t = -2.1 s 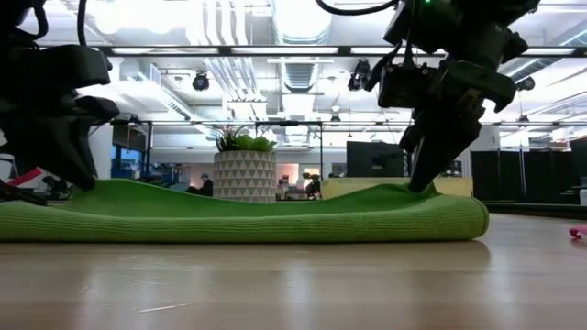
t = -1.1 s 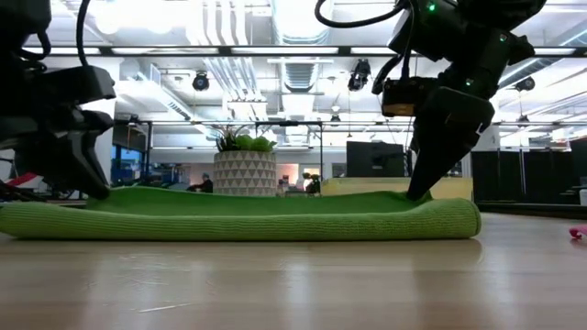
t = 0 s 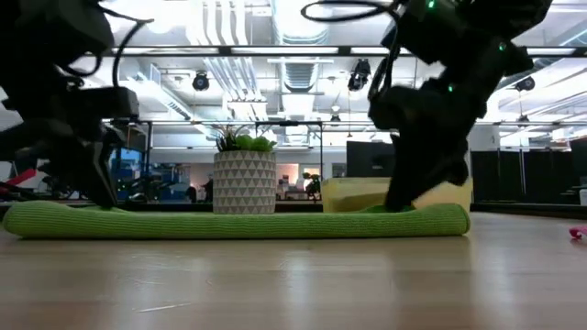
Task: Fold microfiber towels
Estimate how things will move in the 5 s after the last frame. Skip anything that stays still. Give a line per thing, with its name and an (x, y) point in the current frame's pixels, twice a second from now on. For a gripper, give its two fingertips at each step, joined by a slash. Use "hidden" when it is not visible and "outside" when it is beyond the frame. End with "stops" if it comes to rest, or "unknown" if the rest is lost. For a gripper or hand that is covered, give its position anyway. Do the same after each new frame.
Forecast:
green microfiber towel: (237, 223) (206, 227) (187, 231) (184, 232) (183, 232) (183, 232) (168, 237) (156, 242) (156, 244) (158, 244) (246, 253)
robot's left gripper: (113, 203)/(112, 204) (56, 252)/(56, 252) outside outside (194, 151)/(194, 151) (286, 206)/(286, 206) (272, 218)/(272, 218) (265, 186)/(265, 186) (193, 210)/(193, 210) (139, 224)/(139, 224) (153, 204)/(153, 204)
robot's right gripper: (388, 210)/(389, 211) (365, 229)/(365, 229) (339, 214)/(339, 214) (316, 153)/(316, 153) (212, 96)/(212, 96) (109, 164)/(110, 164) (221, 248)/(221, 248) (286, 226)/(286, 226) (278, 190)/(278, 190) (321, 219)/(321, 219) (325, 197)/(325, 197)

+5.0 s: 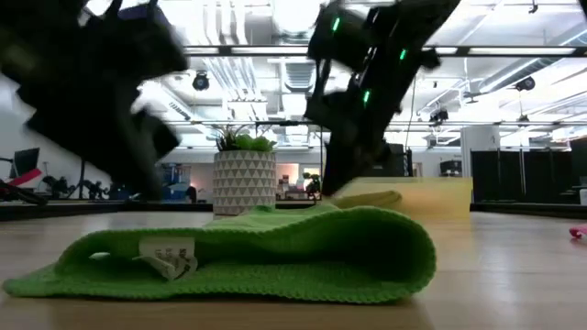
green microfiber towel: (246, 253) (246, 253) (246, 253) (248, 254) (254, 256) (261, 257) (221, 182) (200, 135) (204, 160) (219, 192) (234, 208)
robot's left gripper: (153, 204)/(153, 204) (158, 129)/(158, 129) (135, 161)/(71, 173) (149, 306)/outside (112, 314)/(104, 317) (129, 282)/(128, 282) (34, 229)/(34, 229) outside (112, 64)/(112, 64) (181, 130)/(181, 130) (205, 171)/(205, 171)
robot's right gripper: (325, 197)/(325, 197) (364, 117)/(364, 117) (412, 136)/(412, 136) (396, 86)/(396, 86) (431, 89)/(407, 107) (461, 307)/(379, 268) (395, 178)/(395, 178) outside (357, 79)/(357, 79) (344, 158)/(344, 158) (347, 173)/(347, 173)

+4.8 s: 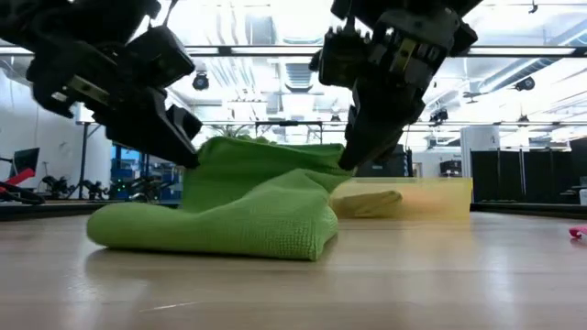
green microfiber towel: (233, 205) (235, 211) (238, 211) (246, 217) (246, 217) (246, 217) (247, 218) (244, 206) (232, 180) (220, 179) (216, 196)
robot's left gripper: (194, 165)/(194, 165) (210, 183)/(210, 183) (219, 186)/(219, 186) (224, 144)/(230, 147) (231, 158)/(231, 158) (206, 151)/(203, 150) (206, 196)/(174, 194) (170, 256)/(164, 258) (144, 94)/(143, 93) (160, 138)/(160, 138) (173, 177)/(173, 177)
robot's right gripper: (347, 169)/(347, 169) (341, 180)/(341, 180) (329, 180)/(329, 180) (312, 142)/(322, 148) (309, 167)/(318, 175) (316, 154)/(316, 164) (308, 206)/(304, 204) (311, 233)/(310, 232) (324, 108)/(324, 108) (306, 133)/(306, 134) (288, 148)/(288, 148)

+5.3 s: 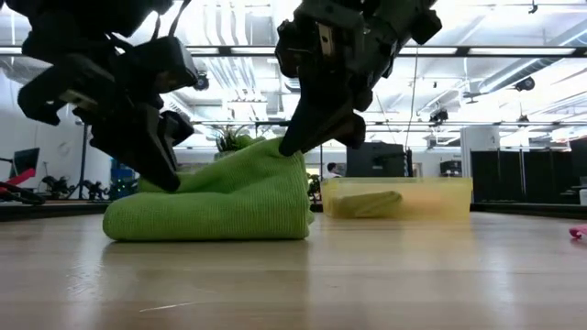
green microfiber towel: (215, 199) (226, 201) (224, 198) (224, 198) (224, 198) (220, 208) (228, 209) (231, 211) (231, 212) (224, 212) (221, 211)
robot's left gripper: (177, 187)/(177, 187) (192, 186)/(189, 187) (199, 154)/(198, 157) (201, 153)/(201, 155) (208, 145)/(203, 139) (196, 183)/(196, 183) (200, 192)/(200, 192) (212, 200)/(212, 200) (216, 208)/(216, 208) (213, 211)/(213, 211) (202, 221)/(202, 221)
robot's right gripper: (287, 154)/(287, 154) (282, 162)/(286, 165) (275, 142)/(284, 154) (274, 145)/(283, 151) (250, 119)/(253, 127) (250, 189)/(250, 189) (252, 201)/(252, 201) (237, 154)/(238, 158) (254, 201)/(251, 177) (256, 247)/(251, 196) (251, 260)/(252, 226)

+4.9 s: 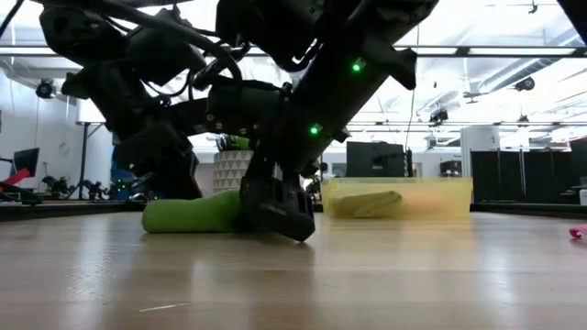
green microfiber towel: (220, 212) (225, 209) (237, 156) (331, 146) (389, 149) (395, 172) (400, 178) (407, 190) stops
robot's left gripper: (204, 219)/(204, 219) (211, 184)/(211, 184) (194, 38)/(194, 38) (184, 22)/(184, 22) (228, 41)/(228, 41) (269, 51)/(269, 51) (287, 50)/(287, 50) (288, 49)/(288, 49) (294, 57)/(294, 57) (355, 78)/(355, 78) (360, 122)/(360, 122)
robot's right gripper: (252, 259)/(254, 219) (248, 236)/(248, 234) (256, 125)/(256, 125) (353, 95)/(353, 94) (391, 135)/(391, 135) (395, 162)/(395, 161) (401, 170)/(401, 169) (410, 188)/(409, 187) (413, 157)/(409, 155) (414, 153)/(414, 153) (419, 176)/(420, 177)

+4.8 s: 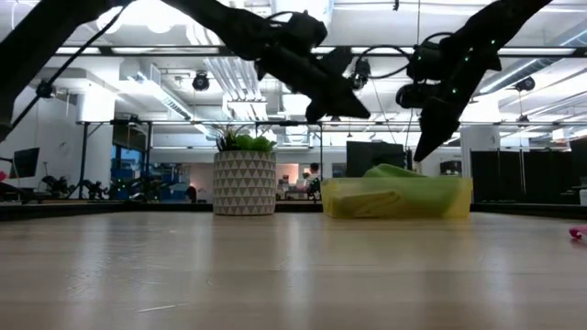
robot's left gripper: (367, 111)/(367, 111) (356, 123)/(356, 123) (353, 123)/(353, 123) (351, 125)/(351, 125) (349, 128)/(349, 128) (350, 128)/(350, 128) (350, 128)/(350, 128) (350, 128)/(350, 128) (345, 129)/(345, 129) (317, 75)/(317, 75) (258, 97)/(258, 97)
robot's right gripper: (416, 160)/(416, 160) (418, 191)/(419, 191) (400, 172)/(400, 172) (395, 186)/(395, 186) (385, 153)/(385, 155) (369, 184)/(369, 184) (397, 164)/(397, 164) (405, 192)/(405, 192) (405, 154)/(405, 154) (421, 64)/(421, 64) (525, 55)/(525, 60)

